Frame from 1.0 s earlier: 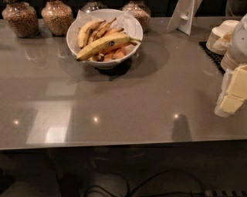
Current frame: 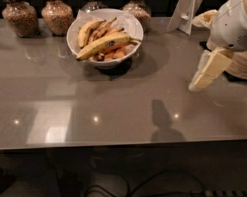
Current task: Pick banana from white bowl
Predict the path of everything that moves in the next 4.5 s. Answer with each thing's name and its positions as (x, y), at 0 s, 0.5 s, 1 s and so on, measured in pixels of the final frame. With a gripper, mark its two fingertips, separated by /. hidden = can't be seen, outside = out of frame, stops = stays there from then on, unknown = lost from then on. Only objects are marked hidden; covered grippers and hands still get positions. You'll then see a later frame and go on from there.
robot gripper: (193, 88)/(194, 22) (163, 65)/(165, 4) (151, 56)/(154, 0) (144, 53)/(146, 3) (130, 48)/(129, 11) (117, 43)/(112, 19) (112, 46)/(104, 24) (110, 51)/(101, 29) (108, 50)/(102, 33) (109, 50)/(103, 37)

